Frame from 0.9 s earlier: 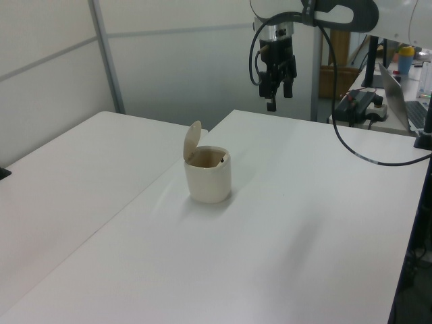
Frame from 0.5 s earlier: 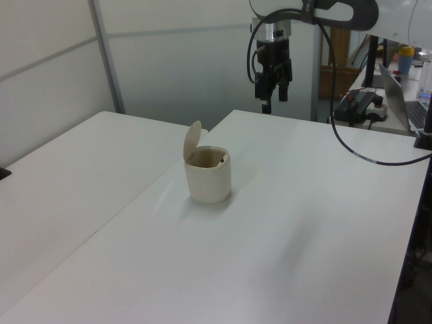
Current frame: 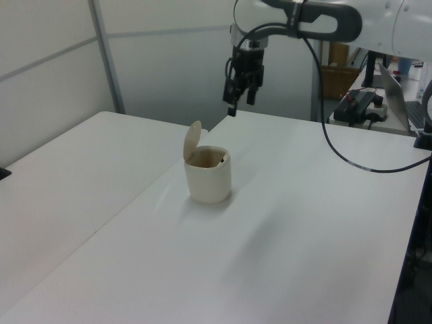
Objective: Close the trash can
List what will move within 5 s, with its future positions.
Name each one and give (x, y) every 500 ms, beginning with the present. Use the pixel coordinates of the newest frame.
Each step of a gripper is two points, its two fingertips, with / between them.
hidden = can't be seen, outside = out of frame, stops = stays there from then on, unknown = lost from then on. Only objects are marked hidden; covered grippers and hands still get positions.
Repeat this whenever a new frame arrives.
cream trash can lid: (192, 140) (192, 140) (192, 140) (193, 141) (196, 143) (201, 148) (203, 153) (205, 156) stops
gripper: (252, 104)/(235, 115) (214, 107)/(196, 115) (191, 107)/(179, 113) (179, 114)/(179, 114) (190, 132)/(190, 132) (214, 132)/(213, 133) (223, 142)/(223, 143) (225, 152)/(225, 152) (224, 156)/(224, 156) (224, 156)/(224, 156) (217, 143)/(212, 148)

